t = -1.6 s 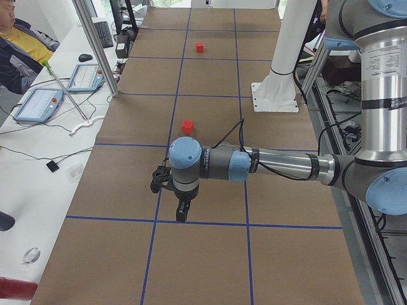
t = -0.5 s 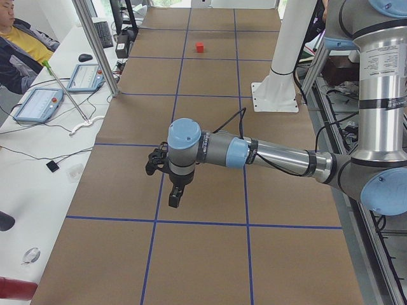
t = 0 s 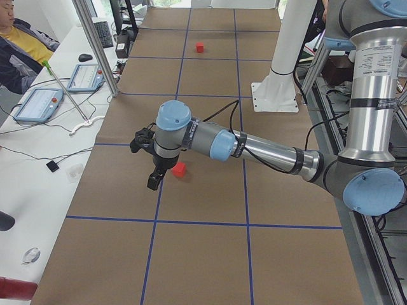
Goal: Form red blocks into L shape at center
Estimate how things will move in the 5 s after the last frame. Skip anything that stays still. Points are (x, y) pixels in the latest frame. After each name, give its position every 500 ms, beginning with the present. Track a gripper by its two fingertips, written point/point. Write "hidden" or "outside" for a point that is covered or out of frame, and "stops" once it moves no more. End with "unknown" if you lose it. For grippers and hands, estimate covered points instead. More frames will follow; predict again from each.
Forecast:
red cube: (200, 48) (200, 48) (200, 48) (200, 48) (200, 48) (199, 48) (196, 48) (192, 49) (197, 63) (201, 76) (205, 90)
robot's left gripper: (155, 188)/(167, 169) (148, 185)/(162, 167) (145, 188)/(160, 171) stops
robot's right gripper: outside (197, 3)/outside (195, 21)/(191, 16) (196, 38)/(194, 33) (200, 45)/(197, 39) (201, 49)/(199, 43) (201, 50)/(199, 46) (194, 51)/(192, 48) (194, 65)/(194, 61) (200, 84)/(200, 79) (206, 92)/(207, 87)

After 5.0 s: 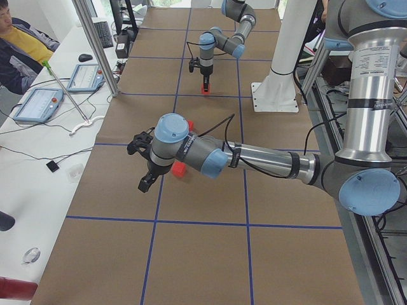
robot's left gripper: (145, 189)/(161, 172) (145, 189)/(161, 172) (145, 189)/(161, 172) (145, 189)/(161, 172) (145, 189)/(161, 172) (145, 189)/(161, 172) (144, 183)/(159, 166) (153, 152)/(164, 137) (167, 132)/(175, 118) (176, 123)/(183, 111) (182, 126)/(189, 115)
robot's right gripper: (206, 92)/(207, 87) (208, 93)/(208, 88) (208, 94)/(209, 89) (209, 95)/(209, 90) (209, 96)/(210, 91) (210, 97)/(210, 88) (199, 87)/(200, 79) (188, 62)/(188, 54) (186, 39)/(185, 32) (188, 30)/(187, 23) (189, 27)/(188, 20)

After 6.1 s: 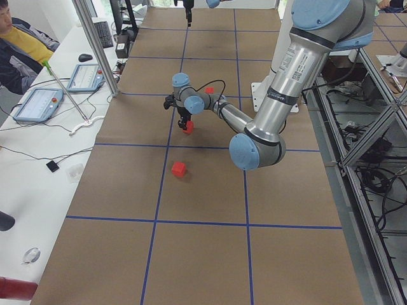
red cube: (188, 127) (188, 112) (189, 98) (193, 95) (196, 93) (198, 93) (200, 93) stops
robot's left gripper: (185, 130)/(189, 123) (183, 118)/(187, 111) (186, 101)/(189, 94) (190, 94)/(192, 88) (196, 96)/(197, 90) (198, 96)/(199, 91) (198, 95)/(199, 90) stops
robot's right gripper: (189, 27)/(188, 20) (189, 24)/(188, 17) (193, 17)/(191, 11) (196, 14)/(194, 8) stops

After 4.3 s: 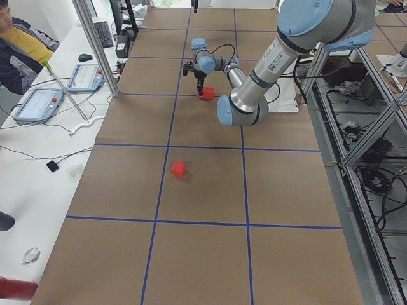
robot's left gripper: (201, 95)/(202, 90) (201, 95)/(202, 90) (201, 95)/(202, 90) (201, 95)/(202, 90) (201, 96)/(202, 90) (201, 95)/(202, 90) (201, 95)/(202, 89) (201, 95)/(202, 88) (197, 91)/(200, 81) (186, 115)/(192, 105) (172, 141)/(183, 130)
robot's right gripper: (196, 13)/(193, 7) (196, 13)/(193, 7) (196, 13)/(193, 7) (196, 13)/(193, 7) (196, 13)/(193, 7) (196, 13)/(193, 7) (196, 13)/(193, 7) (196, 13)/(193, 7) (196, 13)/(194, 7) (199, 7)/(197, 1) outside

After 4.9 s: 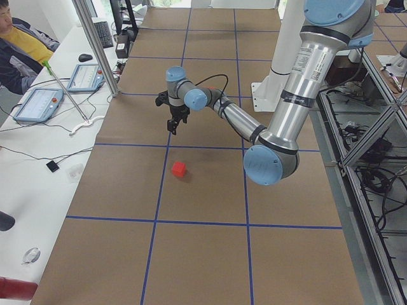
red cube: (179, 169) (179, 169) (179, 169) (179, 169) (179, 169) (179, 169) (179, 170) (178, 163) (176, 154) (174, 145) (174, 126)
robot's left gripper: (175, 134)/(185, 123) (166, 157)/(178, 146) (166, 171)/(176, 158) (167, 172)/(175, 158) (170, 172)/(178, 157) (175, 171)/(181, 157) (175, 175)/(181, 161) (176, 175)/(181, 163) (176, 169)/(181, 161) (171, 147)/(176, 139) (169, 129)/(174, 122)

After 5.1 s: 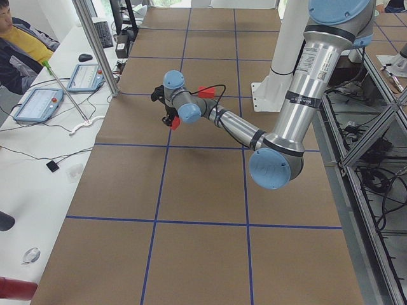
red cube: (174, 122) (182, 110) (185, 107) (190, 103) (193, 97) (193, 94) (195, 96) (198, 96) (202, 97) stops
robot's left gripper: (170, 126)/(176, 119) (179, 112)/(187, 106) (182, 108)/(190, 104) (186, 106)/(195, 104) (189, 95)/(198, 94) (188, 94)/(197, 94) (191, 96)/(199, 96) (198, 97)/(206, 96) stops

